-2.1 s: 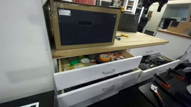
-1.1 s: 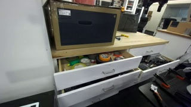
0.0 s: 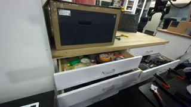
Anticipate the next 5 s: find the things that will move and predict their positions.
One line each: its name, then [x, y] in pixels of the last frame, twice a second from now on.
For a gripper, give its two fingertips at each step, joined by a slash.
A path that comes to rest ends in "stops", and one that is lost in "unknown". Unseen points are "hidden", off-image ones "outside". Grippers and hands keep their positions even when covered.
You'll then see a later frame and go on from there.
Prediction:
gripper: [160, 20]/[150, 21] [162, 22]/[151, 23] [174, 28]/[162, 30] [166, 35]/[156, 36] [152, 38]/[143, 39] [155, 39]/[146, 39] [156, 38]/[147, 39] [156, 39]/[147, 39] [156, 40]/[147, 40] [158, 46]/[149, 45] [156, 51]/[148, 49]

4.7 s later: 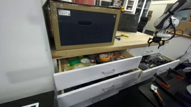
gripper: [158, 48]/[149, 47] [156, 52]/[148, 50] [161, 52]/[153, 49] [162, 54]/[154, 51] [159, 53]/[151, 50] [158, 54]/[151, 51] [158, 55]/[151, 52] [158, 55]/[151, 52] [157, 55]/[151, 52] stops

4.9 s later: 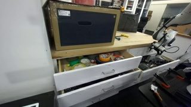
gripper: [156, 56]/[150, 51] [156, 56]/[150, 52] [156, 56]/[150, 52] [156, 56]/[150, 52] [157, 57]/[151, 53] [158, 58]/[152, 53] [164, 70]/[156, 65] [163, 66]/[155, 61] [158, 61]/[152, 56] [155, 58]/[150, 52] [157, 56]/[152, 51]

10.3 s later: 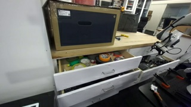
gripper: [157, 56]/[151, 51] [157, 56]/[151, 51] [157, 56]/[151, 51] [157, 56]/[152, 51] [156, 56]/[151, 51] [154, 56]/[149, 51] [154, 56]/[149, 51] [153, 58]/[149, 53] stops

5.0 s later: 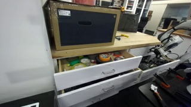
white drawer with metal handle: [148, 51] [151, 52] [153, 53] [156, 55] stops
gripper: [154, 59]/[149, 54] [155, 60]/[151, 54] [163, 63]/[157, 58] [168, 65]/[163, 58] [170, 60]/[165, 53] [170, 53]/[165, 46] [164, 48]/[159, 41] [159, 42]/[156, 39] [153, 42]/[153, 42] [150, 50]/[150, 50] [155, 56]/[155, 56]

